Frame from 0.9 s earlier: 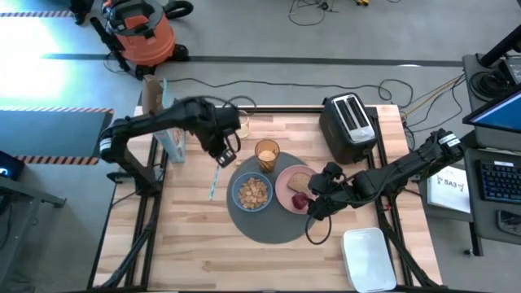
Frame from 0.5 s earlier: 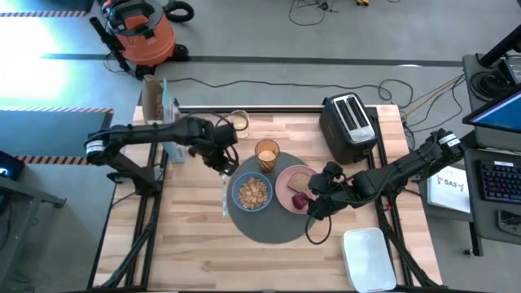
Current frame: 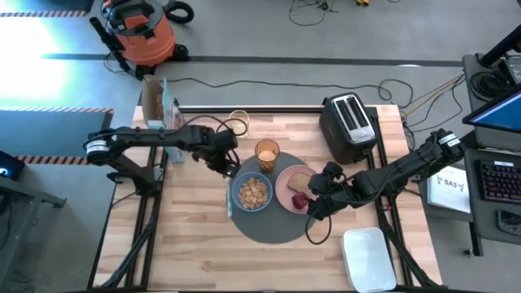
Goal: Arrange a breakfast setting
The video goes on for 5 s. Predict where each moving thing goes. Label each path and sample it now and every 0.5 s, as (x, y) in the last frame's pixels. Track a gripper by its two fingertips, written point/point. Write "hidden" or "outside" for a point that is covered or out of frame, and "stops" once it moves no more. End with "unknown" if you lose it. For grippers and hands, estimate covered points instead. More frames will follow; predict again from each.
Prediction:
robot's left gripper: (226, 173)/(226, 173) (225, 167)/(227, 169) (221, 166)/(225, 170) (226, 166)/(228, 173) (223, 188)/(224, 195) (224, 191)/(225, 198) (224, 191)/(224, 198) (224, 194)/(224, 201) (225, 197)/(224, 204) (216, 194)/(215, 201) (207, 188)/(206, 196)
robot's right gripper: (304, 197)/(312, 179) (304, 197)/(312, 179) (304, 198)/(312, 180) (304, 198)/(311, 180) (309, 191)/(316, 173) (322, 164)/(330, 151) (334, 156)/(341, 148) (335, 155)/(343, 144) (348, 142)/(353, 132) (360, 134)/(363, 124) (362, 133)/(365, 123)

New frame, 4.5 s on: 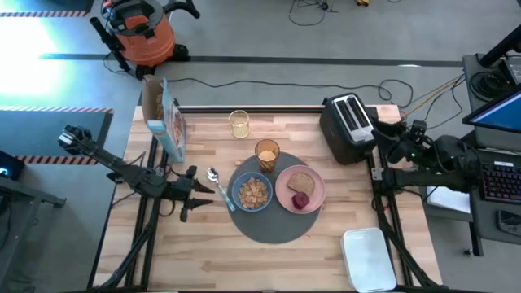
robot's left gripper: (216, 194)/(215, 201) (207, 188)/(206, 196) (203, 183)/(201, 191) stops

